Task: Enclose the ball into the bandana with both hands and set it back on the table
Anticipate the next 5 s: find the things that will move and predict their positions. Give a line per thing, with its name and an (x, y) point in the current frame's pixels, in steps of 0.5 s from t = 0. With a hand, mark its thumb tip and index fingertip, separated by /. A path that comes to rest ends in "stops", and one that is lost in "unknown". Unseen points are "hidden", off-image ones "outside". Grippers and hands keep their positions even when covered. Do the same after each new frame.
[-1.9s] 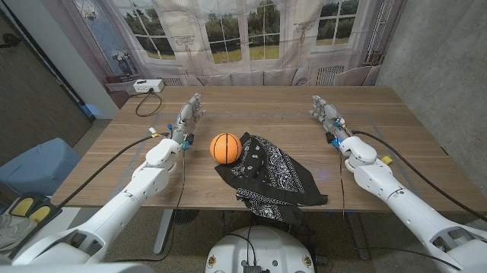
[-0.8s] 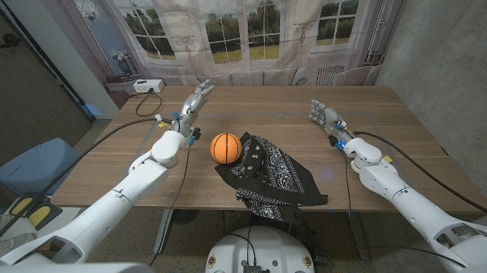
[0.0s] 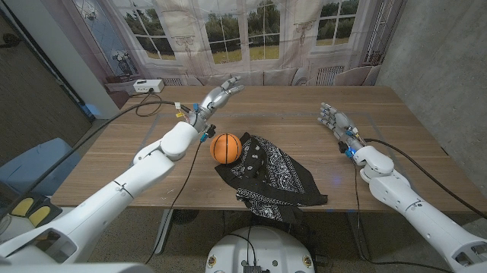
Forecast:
left hand: (243, 87)/(240, 77) (251, 97)/(249, 87) (256, 107)/(256, 100) (260, 115)/(263, 114) (264, 123)/(266, 125) (264, 131)/(267, 132) (263, 136)/(266, 135) (262, 143)/(266, 140) (261, 146)/(265, 143) (260, 149)/(264, 146) (263, 140)/(267, 138)
right hand: (326, 112)/(323, 103) (328, 114)/(325, 104) (330, 114)/(326, 106) (331, 116)/(328, 107) (333, 117)/(329, 108) stops

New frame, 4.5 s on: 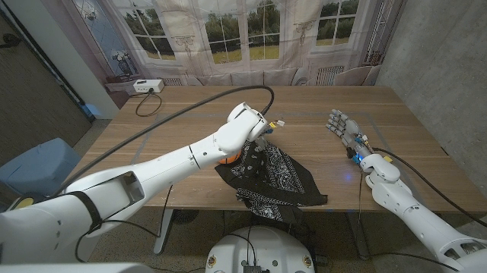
black paisley bandana: (270, 177) (273, 172) (275, 166) (276, 153) (274, 130) (273, 110) (276, 97) (279, 85) (284, 91) (281, 74) (267, 59)
left hand: (260, 149)/(264, 146) (263, 140)/(267, 138) (266, 131)/(269, 129) (267, 117)/(270, 115) (265, 95)/(268, 92) (265, 74)/(268, 70) (268, 58)/(271, 55) (272, 42)/(274, 39) (279, 45)/(282, 41) (274, 25)/(277, 19) (266, 10)/(269, 4)
right hand: (336, 118)/(333, 110) (335, 118)/(332, 109) (335, 117)/(331, 108) (335, 117)/(331, 108) (336, 116)/(332, 107) (337, 115)/(333, 107) (338, 115)/(334, 107) (339, 115)/(335, 107) (339, 115)/(335, 106) (340, 112)/(336, 104) (340, 105)/(337, 96)

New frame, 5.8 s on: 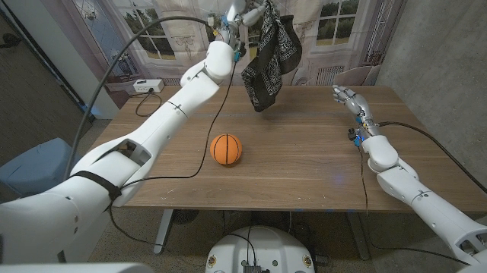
black paisley bandana: (272, 56) (275, 55) (278, 53) (282, 52) (285, 52) (287, 52) (288, 52) (286, 53) stops
left hand: (266, 6)/(268, 1) (272, 5)/(274, 0) (278, 3)/(280, 0) (283, 2)/(286, 0) (286, 1)/(289, 0) (288, 1)/(291, 0) (288, 1)/(291, 0) (286, 3)/(289, 1) stops
right hand: (337, 96)/(333, 86) (327, 97)/(327, 88) (316, 99)/(321, 89) (307, 101)/(315, 90) (297, 102)/(309, 88) (289, 102)/(303, 87) (289, 99)/(303, 84) (293, 97)/(303, 83) stops

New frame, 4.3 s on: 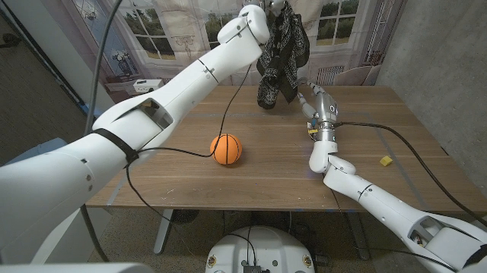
black paisley bandana: (284, 55) (286, 56) (288, 57) (290, 58) (289, 59) (291, 61) (291, 65) (298, 66) (306, 71) (361, 99) (348, 90)
left hand: (283, 5)/(286, 2) (286, 6)/(289, 2) (289, 7)/(292, 3) (291, 8)/(294, 4) (291, 10)/(295, 6) (291, 13)/(294, 9) (283, 18)/(287, 14) (274, 29)/(277, 24) (264, 32)/(268, 27) (247, 29)/(241, 22) (250, 40)/(247, 34)
right hand: (298, 94)/(301, 80) (295, 95)/(302, 80) (292, 97)/(303, 79) (291, 97)/(303, 79) (301, 93)/(304, 86) (317, 95)/(320, 90) (336, 88)/(339, 83) (364, 67)/(368, 60) (400, 27)/(400, 18) (403, 2)/(406, 0) outside

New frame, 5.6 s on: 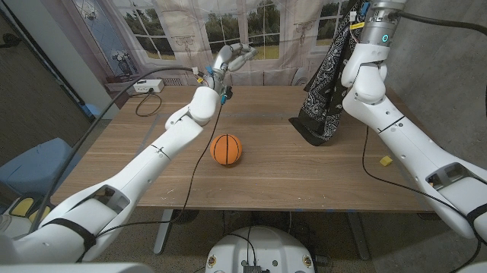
black paisley bandana: (333, 79) (318, 74) (314, 64) (320, 62) (321, 64) (308, 61) (299, 58) (305, 55) (304, 54) (301, 53) (295, 51)
left hand: (253, 52)/(254, 49) (266, 65)/(269, 61) (272, 77)/(277, 72) (270, 78)/(271, 73) (270, 70)/(263, 61) (273, 67)/(265, 56) (272, 68)/(267, 58) (269, 68)/(268, 62) (262, 56)/(263, 50) (255, 41)/(255, 33) (233, 15)/(231, 10)

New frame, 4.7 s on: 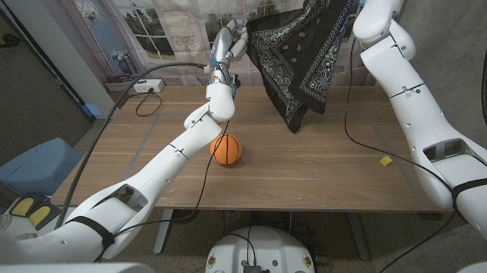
black paisley bandana: (298, 52) (293, 51) (283, 49) (278, 60) (270, 70) (252, 70) (234, 70) (235, 82) (236, 94) (239, 108) (246, 124)
left hand: (246, 32)/(244, 24) (224, 3)/(223, 0) (207, 0)/(204, 0) (199, 0)/(197, 0) (189, 0)/(187, 0) (170, 0)/(167, 0) (151, 0)/(148, 0) (162, 6)/(161, 3) (174, 11)/(175, 6) (193, 25)/(195, 18) (222, 51)/(226, 43)

